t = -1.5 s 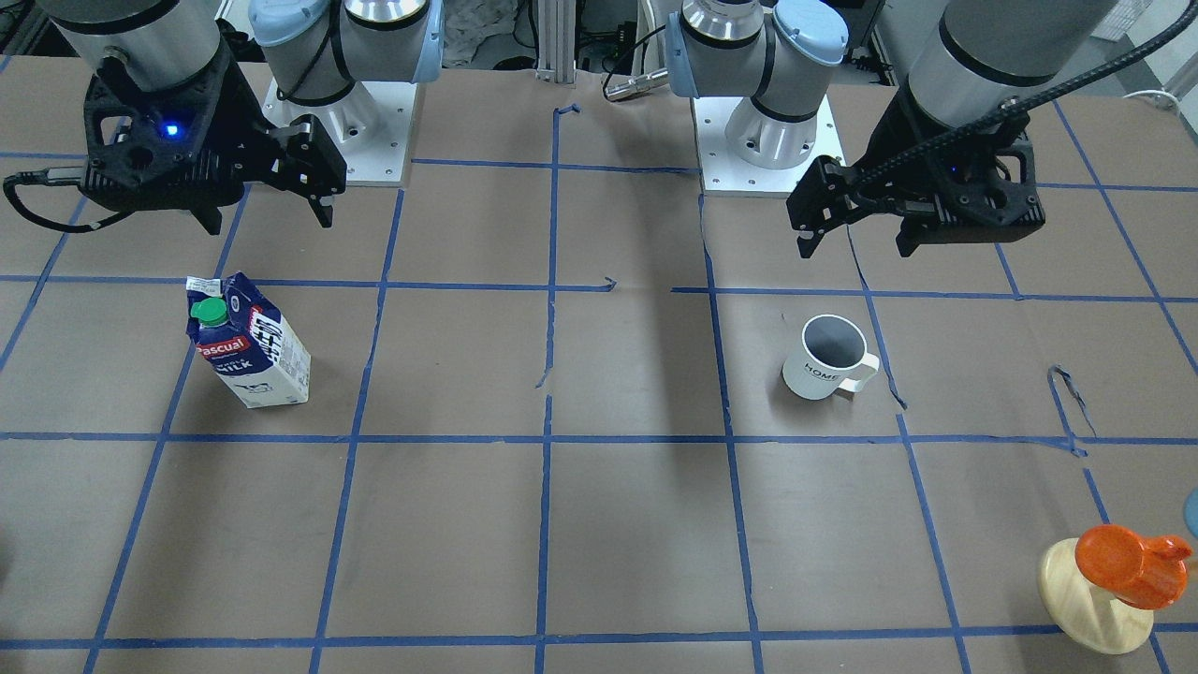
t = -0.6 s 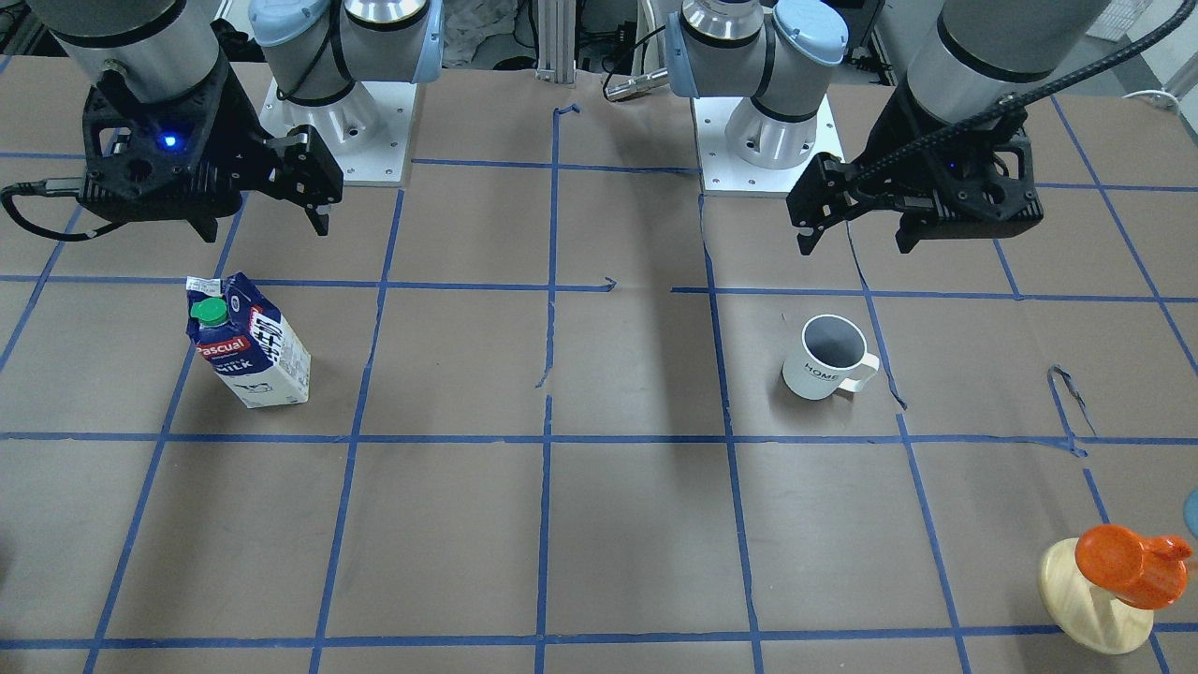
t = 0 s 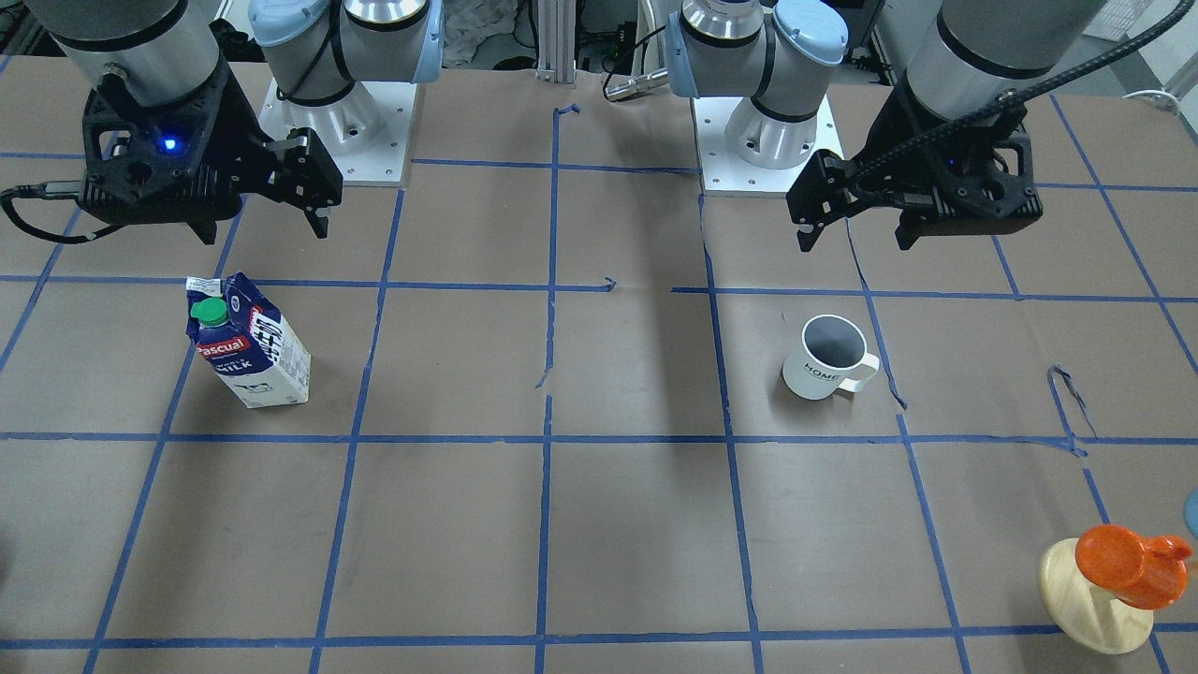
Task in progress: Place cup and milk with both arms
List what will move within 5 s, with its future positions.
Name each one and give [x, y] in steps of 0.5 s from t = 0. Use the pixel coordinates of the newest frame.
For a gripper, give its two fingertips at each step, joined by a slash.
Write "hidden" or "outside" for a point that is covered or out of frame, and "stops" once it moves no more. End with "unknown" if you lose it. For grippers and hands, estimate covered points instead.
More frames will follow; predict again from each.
white mug: [827, 358] [827, 358] [827, 358] [827, 358] [827, 358] [827, 358] [827, 358] [827, 358] [827, 358] [827, 358] [837, 387]
robot's left gripper: [898, 244]/[809, 247] [894, 244]/[807, 248] [892, 244]/[805, 248] [891, 244]/[804, 248] [919, 258]/[837, 267] [945, 298]/[879, 317] [933, 316]/[878, 340] [904, 319]/[852, 344] [887, 327]/[838, 351] [866, 337]/[842, 351] [866, 361]/[864, 363]
robot's right gripper: [321, 233]/[219, 238] [321, 233]/[219, 238] [321, 233]/[220, 238] [321, 233]/[220, 238] [322, 233]/[220, 239] [322, 233]/[220, 239] [322, 233]/[221, 239] [321, 234]/[220, 239] [278, 277]/[176, 280] [255, 314]/[167, 324] [272, 316]/[193, 325]

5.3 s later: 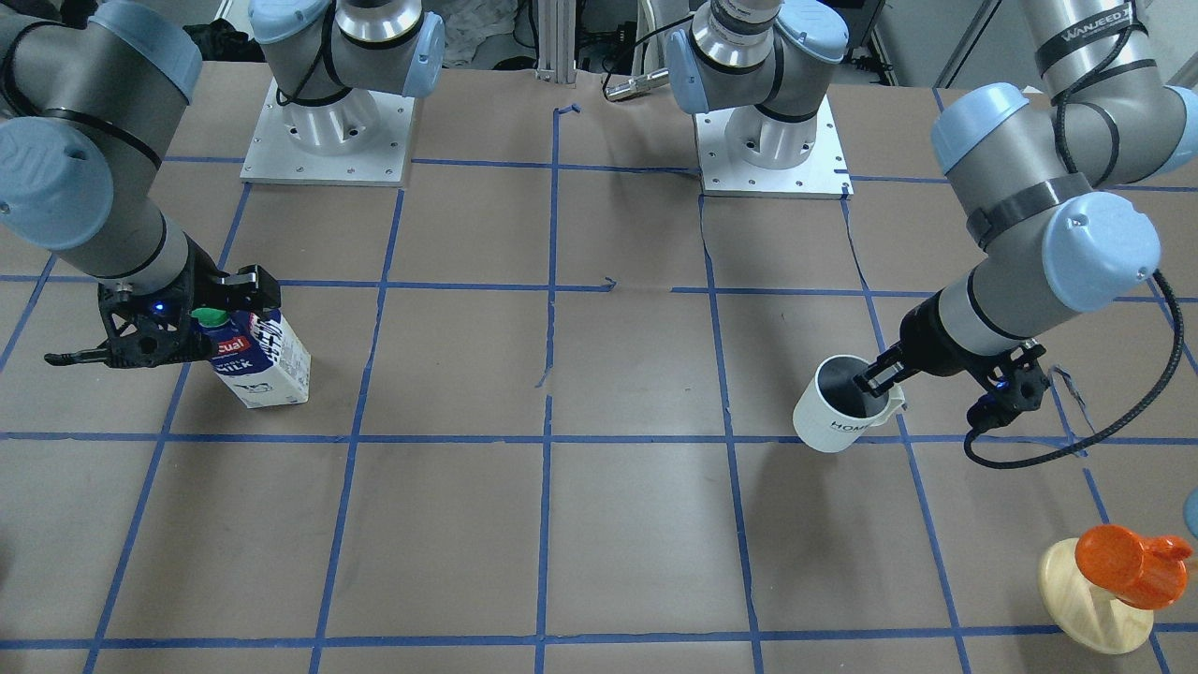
blue and white milk carton: [249, 343] [242, 346] [231, 362] [229, 385] [255, 432] [301, 460] [393, 447] [429, 444] [460, 443] stops
white mug: [842, 404] [788, 435] [692, 453] [607, 466] [576, 466] [555, 467] stops
robot's left gripper: [866, 380]/[863, 382] [822, 409]/[819, 411] [725, 429]/[722, 431] [631, 445]/[627, 447] [587, 447]/[583, 450] [585, 444]/[581, 447] [630, 430]/[580, 462] [743, 421]/[666, 442] [819, 389]/[740, 408] [867, 341]/[788, 363] [887, 296]/[805, 314]
robot's right gripper: [265, 314]/[190, 322] [242, 314]/[209, 317] [228, 314]/[195, 316] [226, 337]/[191, 339] [225, 399]/[188, 402] [297, 422]/[261, 424] [393, 407]/[359, 408] [482, 403]/[450, 403] [489, 405]/[458, 405] [483, 406]/[450, 406] [483, 399]/[407, 400]

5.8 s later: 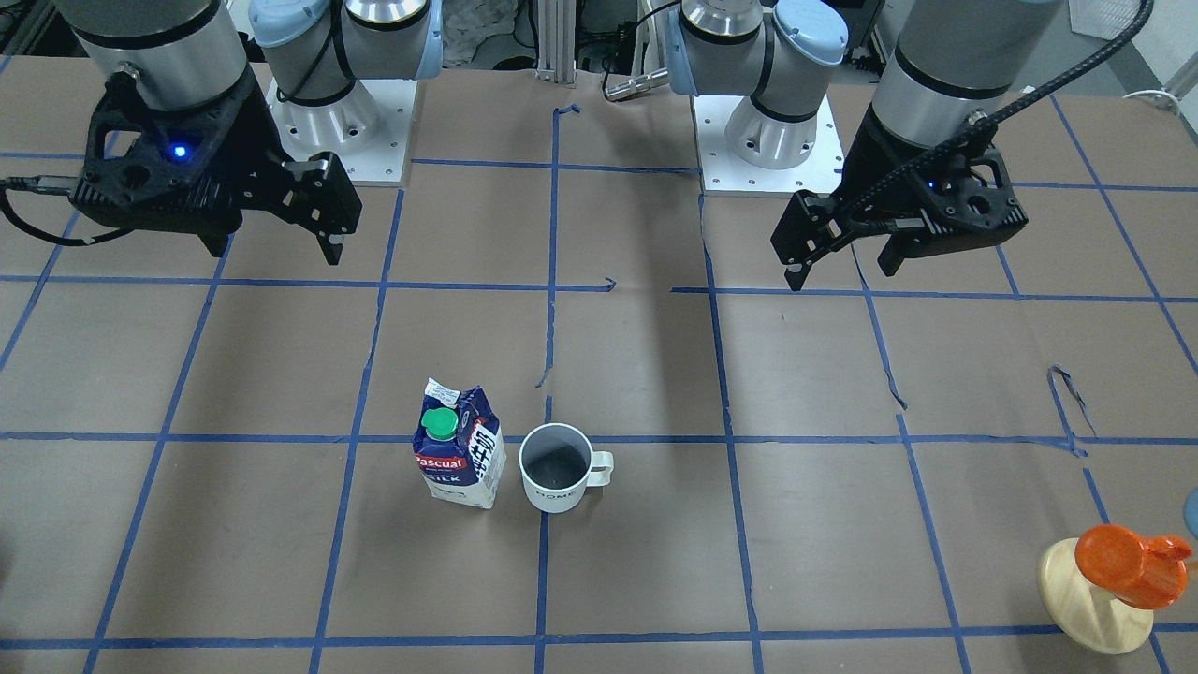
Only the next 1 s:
robot's right gripper: [339, 263]/[235, 255] [329, 234]/[228, 231] [331, 234]/[229, 232]

